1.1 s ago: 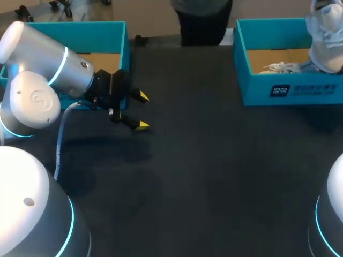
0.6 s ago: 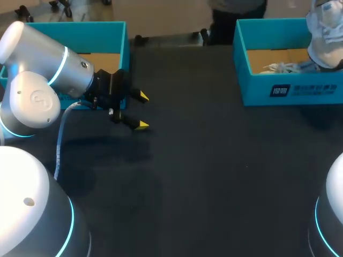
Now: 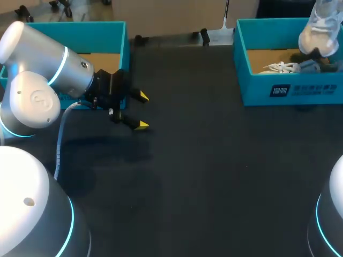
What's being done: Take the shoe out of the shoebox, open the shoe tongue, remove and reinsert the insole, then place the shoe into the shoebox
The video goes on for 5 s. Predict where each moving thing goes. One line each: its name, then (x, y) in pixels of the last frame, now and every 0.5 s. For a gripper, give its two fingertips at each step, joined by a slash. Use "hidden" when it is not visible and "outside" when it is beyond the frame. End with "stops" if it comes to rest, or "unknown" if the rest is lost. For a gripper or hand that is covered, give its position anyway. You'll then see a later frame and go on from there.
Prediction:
white sneaker: (322, 28) (312, 20) (305, 14) (302, 13) (300, 16) (299, 21) (297, 27) (295, 37) (293, 44) (291, 48) (292, 50)
robot's right gripper: outside outside outside outside outside outside (340, 23)/outside (336, 30)/(339, 29) (332, 37)/(336, 36) (330, 43)/(333, 43) (323, 46)/(340, 42)

